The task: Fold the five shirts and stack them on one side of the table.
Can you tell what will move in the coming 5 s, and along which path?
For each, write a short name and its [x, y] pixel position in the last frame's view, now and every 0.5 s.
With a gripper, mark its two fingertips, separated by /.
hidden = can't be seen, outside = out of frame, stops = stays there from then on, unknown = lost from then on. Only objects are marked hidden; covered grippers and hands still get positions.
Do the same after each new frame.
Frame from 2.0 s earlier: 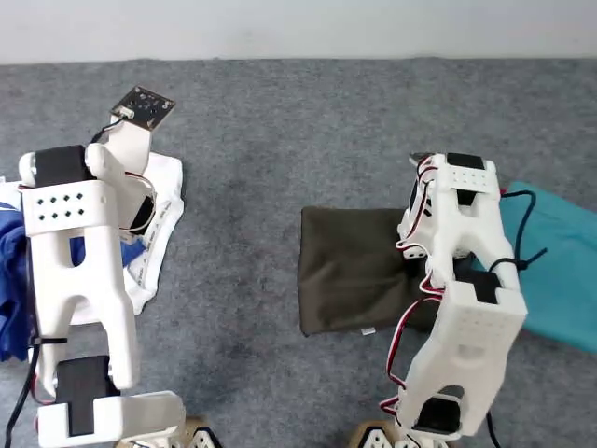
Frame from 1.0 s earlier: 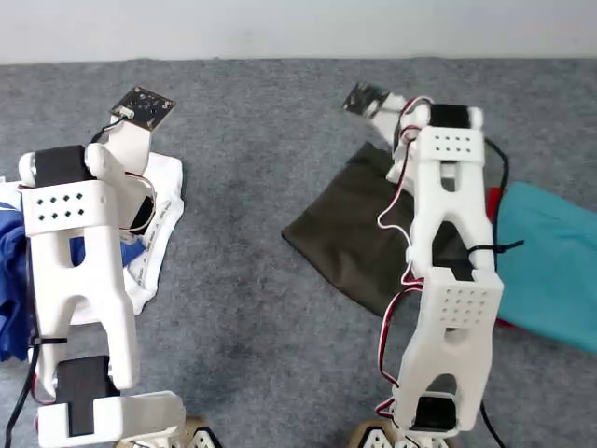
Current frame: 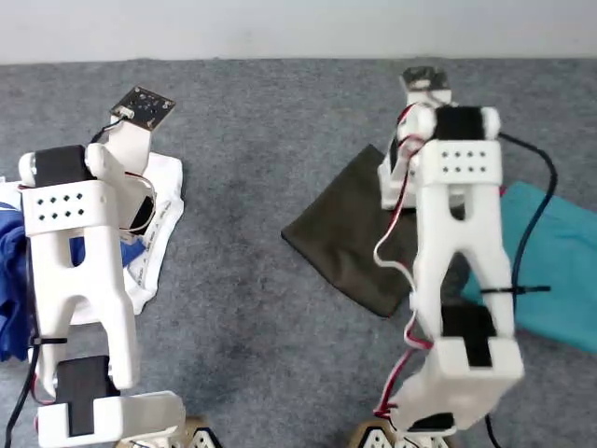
dark olive shirt: [382, 231] [382, 231] [382, 230] [387, 226] [417, 220] [453, 214] [507, 235] [542, 259] [555, 269] [553, 271] [550, 275]
right gripper: [399, 217]/[427, 215] [397, 245]/[427, 250] [391, 254]/[417, 261] [400, 251]/[411, 254] [421, 240]/[431, 241] [455, 243]/[463, 241] [520, 255]/[529, 252] [568, 271]/[576, 267] [572, 278]/[589, 273] [505, 290]/[529, 281] [517, 272]/[540, 263]

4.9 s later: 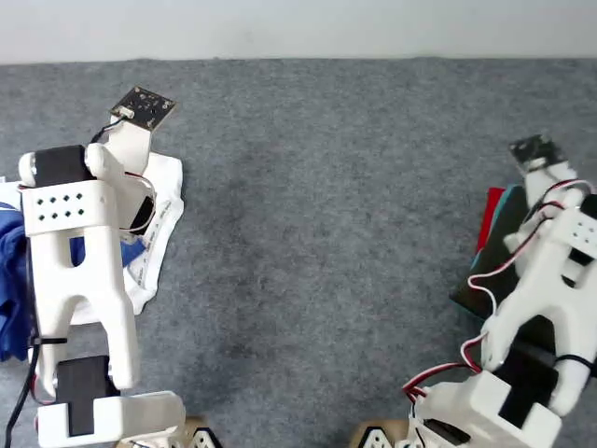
royal blue printed shirt: [49, 263] [49, 263] [49, 263] [49, 261] [49, 258] [91, 260] [160, 267] [229, 273] [254, 275] stops
left gripper: [136, 235]/[129, 231] [134, 237]/[125, 231] [98, 252]/[76, 244] [61, 264]/[38, 257] [39, 269]/[25, 265] [75, 267]/[66, 264] [150, 261]/[141, 256] [225, 254]/[217, 249] [216, 250]/[200, 240] [142, 267]/[119, 252] [119, 299]/[97, 289]
right gripper: [518, 273]/[541, 263] [512, 269]/[537, 262] [491, 278]/[518, 271] [479, 288]/[504, 281] [477, 293]/[503, 286] [475, 299]/[500, 291] [471, 306]/[497, 297] [468, 313]/[494, 304] [427, 313]/[451, 301] [368, 302]/[390, 286] [284, 269]/[302, 250]

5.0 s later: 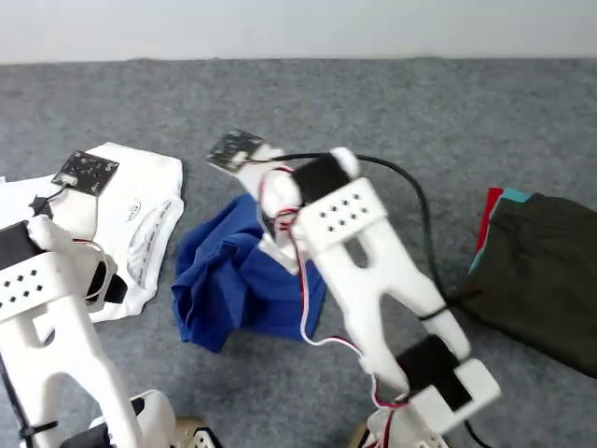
royal blue printed shirt: [252, 274] [252, 274] [256, 273] [274, 265] [282, 267] [287, 268] [288, 268] [290, 268] [296, 268] [301, 268] [306, 268]
left gripper: [119, 299]/[97, 289] [109, 298]/[87, 289] [109, 296]/[87, 288] [164, 296]/[140, 282] [209, 312]/[185, 295] [232, 315]/[216, 302] [229, 307]/[219, 299] [227, 298]/[220, 292] [230, 278]/[219, 270] [233, 258]/[217, 248] [237, 242]/[218, 230]
right gripper: [284, 269]/[302, 250] [273, 264]/[285, 251] [277, 253]/[285, 246] [338, 230]/[345, 223] [355, 225]/[363, 219] [367, 222]/[374, 216] [367, 222]/[374, 216] [368, 223]/[375, 217] [374, 229]/[382, 222] [380, 234]/[388, 228] [385, 239]/[393, 232]

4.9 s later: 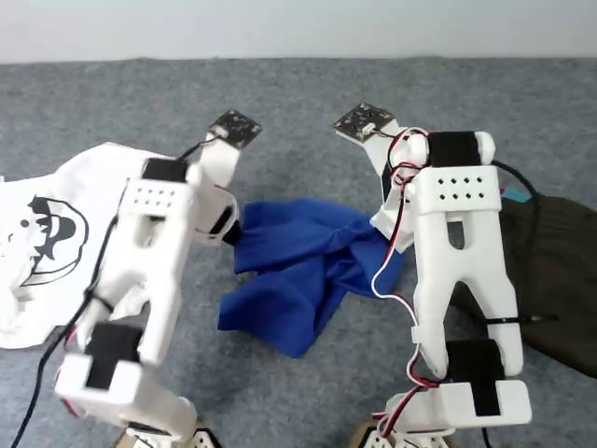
royal blue printed shirt: [306, 268] [306, 268] [307, 268] [308, 268] [308, 268] [299, 265] [282, 265] [273, 271] stops
left gripper: [235, 243]/[216, 231] [245, 239]/[225, 227] [256, 235]/[233, 224] [254, 247]/[241, 239] [250, 246]/[242, 241] [204, 220]/[197, 214] [132, 210]/[126, 204] [121, 236]/[115, 231] [126, 245]/[119, 241] stops
right gripper: [385, 239]/[393, 232] [385, 239]/[393, 232] [385, 239]/[393, 232] [385, 239]/[393, 232] [386, 239]/[393, 232] [396, 237]/[403, 231] [408, 236]/[421, 225] [396, 247]/[419, 231] [378, 262]/[398, 249] [358, 265]/[373, 255] [357, 251]/[366, 244]

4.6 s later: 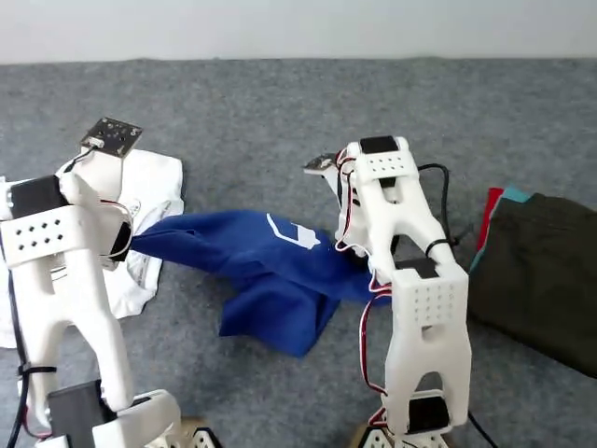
royal blue printed shirt: [273, 271] [273, 269] [274, 263] [275, 228] [269, 182] [262, 204] [270, 249] [291, 232] [290, 234] [288, 253] [291, 272]
left gripper: [126, 245]/[119, 241] [126, 245]/[119, 241] [125, 239]/[118, 234] [109, 174]/[101, 168] [57, 81]/[49, 73] [5, 81]/[0, 73] [82, 115]/[77, 107] [191, 91]/[183, 84] [190, 94]/[183, 88] [182, 140]/[176, 133] [184, 222]/[179, 215]
right gripper: [358, 264]/[368, 257] [357, 248]/[365, 241] [358, 224]/[366, 217] [398, 159]/[406, 151] [493, 114]/[503, 107] [566, 143]/[578, 138] [517, 182]/[528, 177] [444, 161]/[452, 154] [428, 156]/[435, 149] [420, 206]/[427, 200] [424, 257]/[431, 250]

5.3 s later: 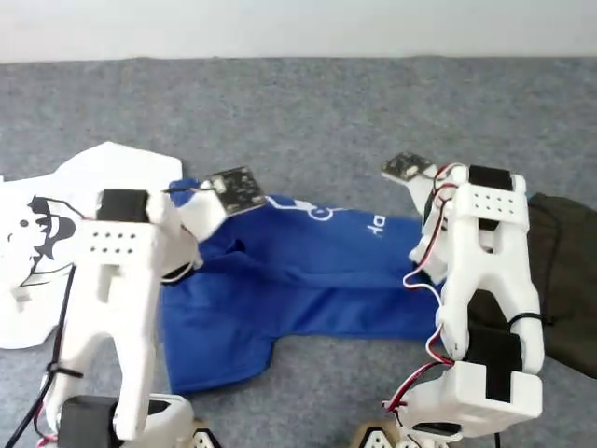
left gripper: [187, 272]/[183, 264] [180, 297]/[176, 289] [179, 324]/[177, 315] [172, 348]/[169, 332] [154, 341]/[146, 315] [145, 328]/[134, 306] [135, 324]/[121, 304] [108, 318]/[88, 304] [54, 335]/[30, 330] stops
right gripper: [428, 278]/[436, 272] [425, 296]/[433, 289] [428, 295]/[435, 289] [432, 298]/[443, 289] [428, 292]/[447, 278] [404, 285]/[425, 271] [361, 306]/[383, 291] [316, 285]/[334, 268] [256, 301]/[269, 281] [234, 353]/[247, 330] [238, 338]/[251, 316]

